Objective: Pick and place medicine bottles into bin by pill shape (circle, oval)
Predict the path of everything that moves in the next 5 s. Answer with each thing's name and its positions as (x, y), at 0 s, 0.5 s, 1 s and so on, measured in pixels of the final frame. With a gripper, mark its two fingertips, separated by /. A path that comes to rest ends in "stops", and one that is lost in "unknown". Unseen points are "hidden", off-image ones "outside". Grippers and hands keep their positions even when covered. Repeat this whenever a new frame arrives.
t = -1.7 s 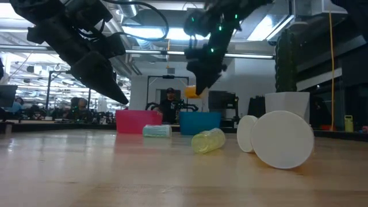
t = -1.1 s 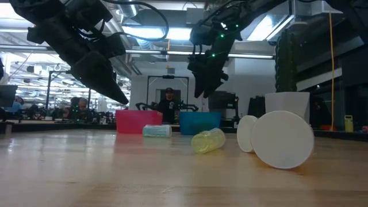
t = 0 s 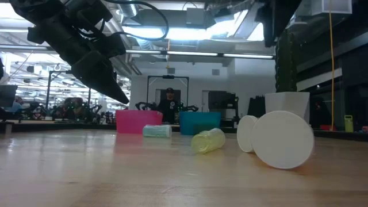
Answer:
orange pill bottle with white cap: (258, 134) (258, 134) (258, 134) (258, 134) (248, 125) (226, 107) (204, 89) (198, 85) (205, 92) (201, 107) hidden
robot's right gripper: (280, 40)/(272, 50) (289, 86)/(272, 87) (299, 127)/(275, 128) (285, 158)/(260, 149) (268, 149)/(253, 143) (215, 106)/(213, 99) (201, 96)/(204, 92) (192, 85)/(195, 85) (203, 91)/(207, 94) (200, 91)/(206, 94) (199, 91)/(206, 95)

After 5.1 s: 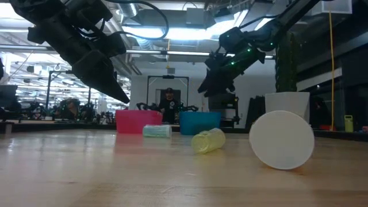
orange pill bottle with white cap: (282, 140) (282, 140) (282, 140) (282, 140) (282, 140) (270, 139) (228, 129) (207, 93) (206, 89) (199, 102) (199, 105)
robot's right gripper: (200, 92)/(206, 97) (210, 103)/(213, 112) (282, 125)/(272, 130) (307, 101)/(268, 115) (312, 100)/(260, 105) (317, 162)/(260, 154) (256, 146)/(228, 139) (213, 108)/(208, 99) (215, 93)/(217, 85) (206, 107)/(209, 102) (205, 109)/(209, 108)

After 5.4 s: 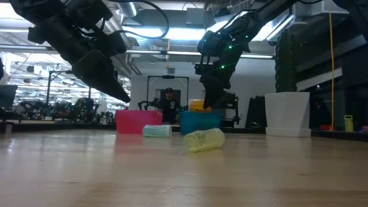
translucent yellow bottle: (204, 140) (204, 140) (204, 140) (205, 140) (205, 140) (205, 140) (207, 140) (206, 139) (193, 133) (172, 109) (163, 93)
robot's left gripper: (130, 101)/(129, 101) (130, 101)/(129, 101) (130, 101)/(129, 101) (130, 101)/(129, 101) (130, 101)/(129, 101) (130, 101)/(129, 101) (130, 101)/(129, 101) (130, 101)/(129, 101) (130, 101)/(129, 101) (130, 101)/(129, 101) (140, 91)/(143, 90)
robot's right gripper: (207, 110)/(211, 109) (207, 110)/(211, 109) (208, 109)/(212, 109) (216, 103)/(218, 104) (235, 111)/(230, 113) (221, 116)/(206, 119) (222, 139)/(206, 136) (220, 146)/(208, 141) (211, 143)/(205, 139) (186, 117)/(187, 113) (173, 97)/(175, 94)

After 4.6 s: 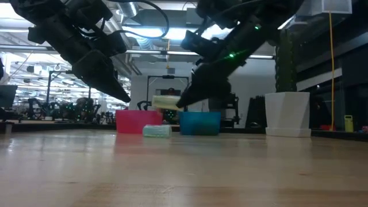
translucent yellow bottle: (168, 103) (162, 91) (158, 71) (150, 49) (138, 91) hidden hidden hidden hidden hidden hidden
robot's left gripper: (130, 101)/(129, 101) (139, 91)/(143, 92) (135, 95)/(141, 95) (121, 79)/(127, 78) (113, 75)/(118, 74) (110, 79)/(115, 77) (109, 80)/(114, 78) (112, 85)/(114, 79) (120, 105)/(123, 103) (128, 97)/(131, 95) (127, 97)/(130, 95)
robot's right gripper: (180, 110)/(181, 107) (172, 96)/(173, 93) (166, 76)/(168, 75) (160, 56)/(162, 57) (146, 91)/(148, 91) (144, 92)/(147, 93) (162, 83)/(166, 85) (204, 67)/(205, 72) (202, 65)/(203, 70) (201, 64)/(202, 69) (199, 88)/(199, 90)

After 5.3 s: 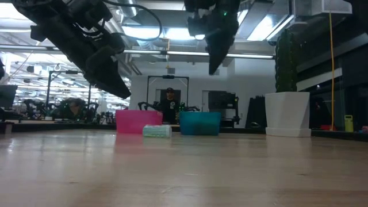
translucent pale green bottle: (157, 131) (157, 131) (157, 131) (157, 131) (157, 131) (157, 132) (156, 132) (154, 132) (150, 132) (149, 133) (153, 133)
robot's right gripper: (214, 76)/(214, 79) (203, 85)/(204, 87) (181, 88)/(182, 90) (174, 92)/(175, 94) (163, 97)/(167, 101) (163, 125)/(165, 125) (163, 128)/(165, 125) (163, 128)/(166, 125) (162, 133)/(165, 129) (154, 128)/(156, 123) (153, 131)/(151, 125)

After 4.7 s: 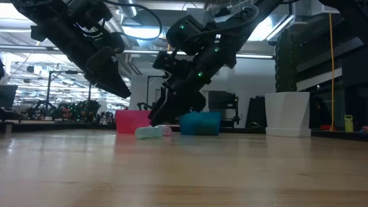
translucent pale green bottle: (149, 133) (155, 133) (159, 133) (159, 132) (156, 109) (155, 95) (149, 83) hidden hidden hidden hidden
robot's left gripper: (128, 97)/(131, 95) (128, 96)/(132, 95) (129, 96)/(131, 95) (129, 96)/(131, 95) (129, 96)/(131, 95) (120, 79)/(127, 77) (110, 77)/(117, 76) (109, 79)/(117, 78) (109, 80)/(117, 79) (110, 81)/(117, 80) (112, 85)/(117, 82)
robot's right gripper: (152, 126)/(151, 120) (154, 142)/(152, 135) (158, 144)/(158, 139) (159, 144)/(160, 142) (152, 121)/(154, 120) (150, 99)/(152, 98) (143, 83)/(145, 84) (138, 80)/(141, 81) (139, 87)/(142, 88) (142, 86)/(147, 87) (166, 84)/(169, 88)

